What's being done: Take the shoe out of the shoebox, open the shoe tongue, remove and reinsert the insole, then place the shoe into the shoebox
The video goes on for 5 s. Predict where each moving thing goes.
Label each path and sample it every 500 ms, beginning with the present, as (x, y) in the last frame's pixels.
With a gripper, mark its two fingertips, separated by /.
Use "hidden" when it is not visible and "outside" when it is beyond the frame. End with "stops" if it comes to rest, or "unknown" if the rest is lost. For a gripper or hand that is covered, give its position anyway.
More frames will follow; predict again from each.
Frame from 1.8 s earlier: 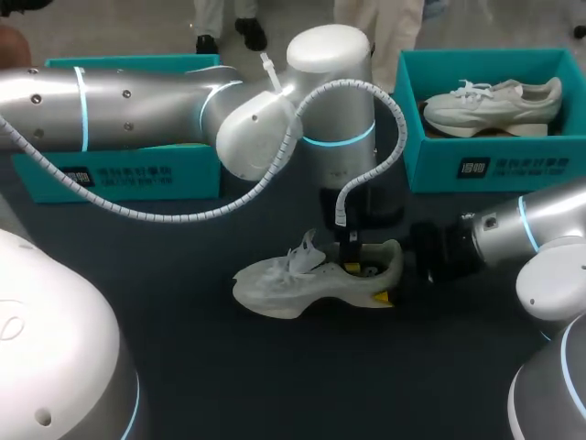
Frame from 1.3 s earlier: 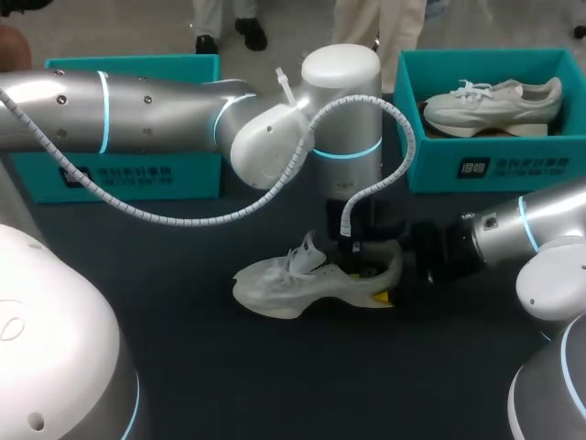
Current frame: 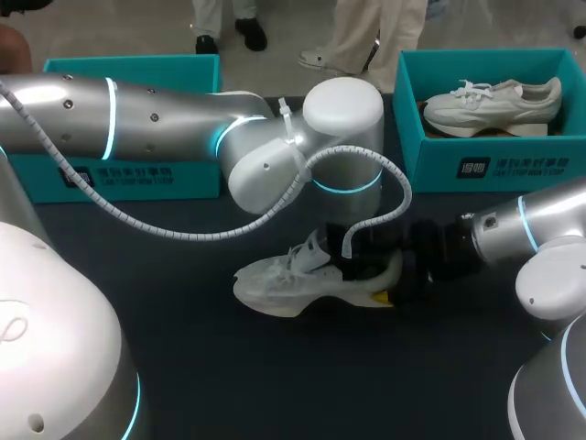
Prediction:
blue insole: hidden hidden (322, 274) (324, 271) (325, 267) (326, 265) (327, 264) (329, 262) stops
robot's left gripper: (349, 272)/(349, 287) (348, 273)/(349, 280) (339, 267)/(339, 268) (341, 264)/(341, 265) (346, 256)/(346, 256) (354, 250)/(354, 250) (347, 248)/(346, 249) (354, 248)/(354, 249) (358, 244)/(357, 255) (359, 250)/(358, 268) (359, 254)/(360, 273)

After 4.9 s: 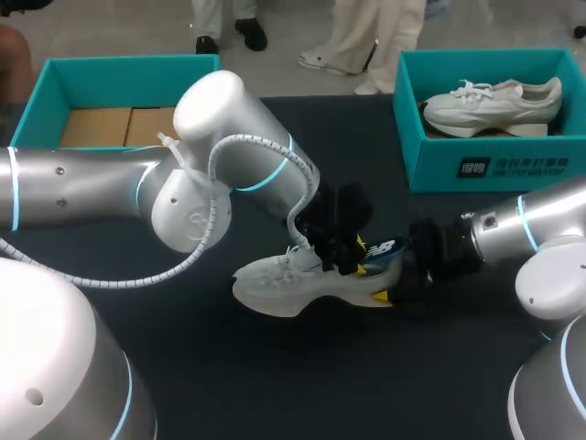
blue insole: (333, 263) (333, 263) (336, 258) (342, 252) (347, 246) (358, 235) (370, 225) (375, 212) (375, 212) (379, 185) (380, 158)
robot's left gripper: (359, 254)/(359, 273) (361, 258)/(362, 270) (362, 259)/(362, 261) (358, 239)/(358, 240) (358, 227)/(359, 228) (378, 217)/(378, 218) (388, 198)/(388, 200) (385, 186)/(385, 187) (386, 186)/(385, 187) (399, 169)/(399, 169) (380, 112)/(380, 112)

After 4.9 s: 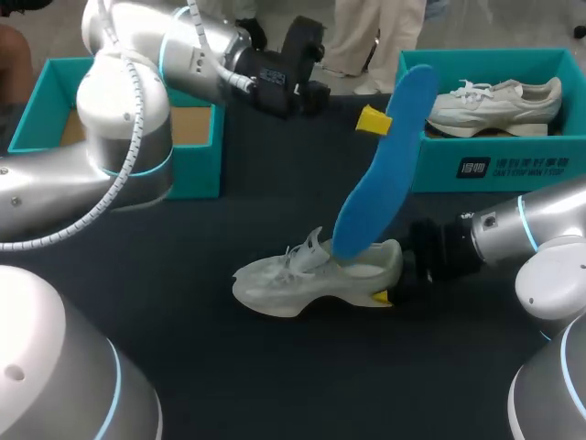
blue insole: (383, 166) (372, 139) (364, 130) (356, 120) (349, 114) (350, 131) stops
robot's left gripper: (388, 131)/(388, 131) (361, 91)/(360, 91) (347, 67)/(346, 66) (327, 57)/(326, 57) (326, 59)/(325, 58) (326, 80)/(325, 79) stops
robot's right gripper: (373, 297)/(373, 262) (373, 298)/(373, 262) (373, 298)/(373, 262) (373, 298)/(373, 262) (373, 298)/(373, 262) (373, 298)/(373, 262) (373, 298)/(373, 262) (373, 299)/(373, 261) (373, 301)/(373, 261) (385, 294)/(384, 253) (382, 288)/(384, 247)

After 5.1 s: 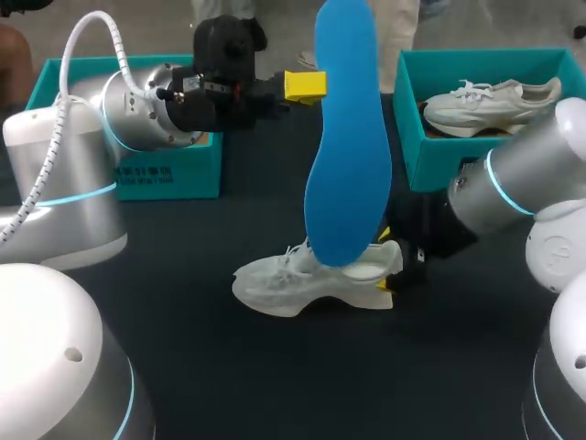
robot's right gripper: (380, 287)/(383, 246) (385, 277)/(389, 236) (385, 273)/(389, 232) (386, 269)/(389, 227) (385, 268)/(388, 227) (384, 268)/(387, 226) (384, 268)/(387, 226) (385, 267)/(388, 226) (387, 261)/(385, 219) (362, 251)/(360, 210) (344, 265)/(343, 225)

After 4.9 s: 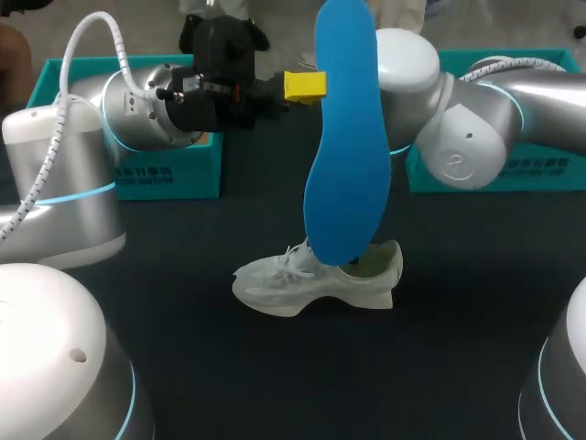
white sneaker: (318, 278) (318, 278) (318, 278) (318, 278) (316, 277) (315, 268) (317, 264) (327, 254) (335, 243) (342, 240) (332, 250)
robot's right gripper: (346, 262)/(345, 222) (341, 266)/(340, 239) (345, 267)/(345, 236) (344, 262)/(343, 243) (344, 259)/(344, 257) (346, 252)/(346, 250) (348, 251)/(348, 250) (356, 248)/(357, 246) (362, 244)/(363, 243) (358, 250)/(360, 250) (353, 262)/(355, 262)

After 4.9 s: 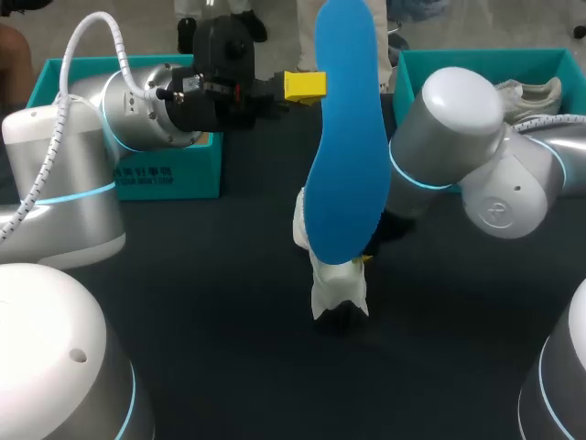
blue insole: (348, 134) (348, 134) (348, 134) (348, 134) (348, 134) (348, 134) (348, 134) (338, 132) (324, 130) (312, 131) (313, 147)
robot's left gripper: (324, 84)/(323, 84) (324, 84)/(323, 84) (324, 84)/(323, 84) (324, 84)/(323, 84) (324, 84)/(323, 84) (324, 84)/(323, 84) (324, 84)/(323, 84) (319, 94)/(318, 94) (300, 113)/(299, 114) (293, 110)/(292, 111) (293, 130)/(293, 132)
robot's right gripper: (352, 259)/(354, 259) (348, 265)/(358, 265) (336, 243)/(373, 245) (348, 239)/(385, 243) (346, 214)/(376, 229) (357, 170)/(375, 198) (376, 139)/(383, 176) stops

